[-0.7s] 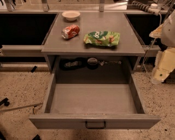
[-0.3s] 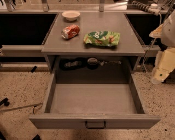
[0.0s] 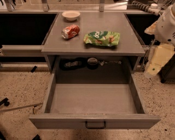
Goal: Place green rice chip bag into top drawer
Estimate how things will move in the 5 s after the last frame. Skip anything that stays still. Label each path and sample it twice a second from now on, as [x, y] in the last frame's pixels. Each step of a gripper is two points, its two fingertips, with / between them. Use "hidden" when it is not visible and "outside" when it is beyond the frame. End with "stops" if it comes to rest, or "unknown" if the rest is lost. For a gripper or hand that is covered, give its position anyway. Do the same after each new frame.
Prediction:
green rice chip bag: [102, 39] [102, 39] [102, 39] [102, 39] [102, 39] [102, 39] [101, 39] [101, 39] [101, 39] [102, 40] [104, 47]
robot gripper: [148, 75]/[145, 31] [131, 59]/[135, 21] [122, 51]/[129, 17] [117, 49]/[124, 18] [107, 50]/[115, 22] [96, 50]/[105, 28] [94, 49]/[101, 31] [95, 46]/[101, 33] [96, 42]/[100, 35] [98, 42]/[101, 37] [100, 47]/[103, 41]

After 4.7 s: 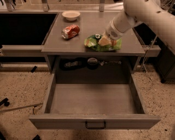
green rice chip bag: [103, 43] [105, 49] [107, 55] [106, 61] [96, 74] [88, 87] [86, 91] [87, 91] [88, 92] [90, 93] [90, 93]
robot gripper: [99, 43]/[102, 39] [101, 49]/[104, 43] [103, 54]/[106, 47] [102, 59]/[106, 52] [93, 72]/[97, 66] [85, 84]/[89, 79] [83, 88]/[87, 84] [84, 89]/[89, 84] [86, 89]/[90, 84] [87, 90]/[91, 85] [87, 91]/[92, 85]

